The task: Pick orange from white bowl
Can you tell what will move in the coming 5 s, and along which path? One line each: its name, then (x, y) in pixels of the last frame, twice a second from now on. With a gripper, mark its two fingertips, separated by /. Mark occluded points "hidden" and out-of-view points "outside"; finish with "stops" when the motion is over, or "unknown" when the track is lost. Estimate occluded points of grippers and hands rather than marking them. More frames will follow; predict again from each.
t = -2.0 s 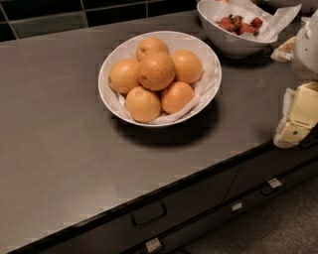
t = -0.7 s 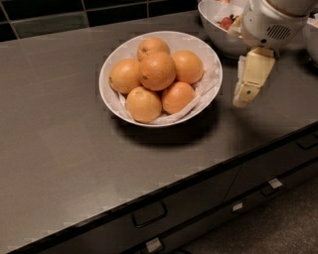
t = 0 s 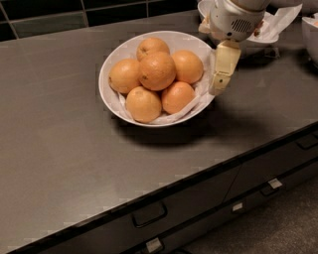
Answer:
robot gripper: (213, 93)/(200, 30) (200, 89)/(185, 28) (195, 87)/(177, 26) (183, 82)/(160, 22) (172, 82)/(148, 25) (170, 85)/(146, 30) (167, 85)/(146, 35) (166, 84)/(146, 37) (162, 82)/(145, 41) (158, 80)/(144, 44) (157, 82)/(142, 45)

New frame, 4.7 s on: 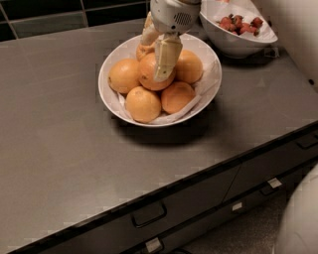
robot gripper: (158, 80)/(143, 44) (156, 82)/(141, 46) (158, 87)/(143, 49) (162, 89)/(147, 50) (163, 85)/(150, 50) (163, 86)/(148, 52) stops

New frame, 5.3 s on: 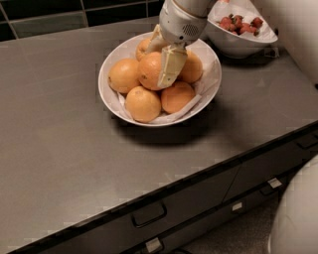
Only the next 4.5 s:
orange: (157, 71) (157, 71) (156, 71) (156, 71) (156, 71) (156, 71) (156, 71) (156, 71) (159, 63) (162, 56)
robot gripper: (162, 86)/(148, 54) (162, 86)/(147, 54) (161, 87)/(147, 54) (161, 90)/(147, 55) (161, 92)/(147, 55) (160, 90)/(148, 56) (160, 89)/(148, 56) (160, 89)/(148, 56) (165, 82)/(149, 48) (170, 75)/(151, 40)

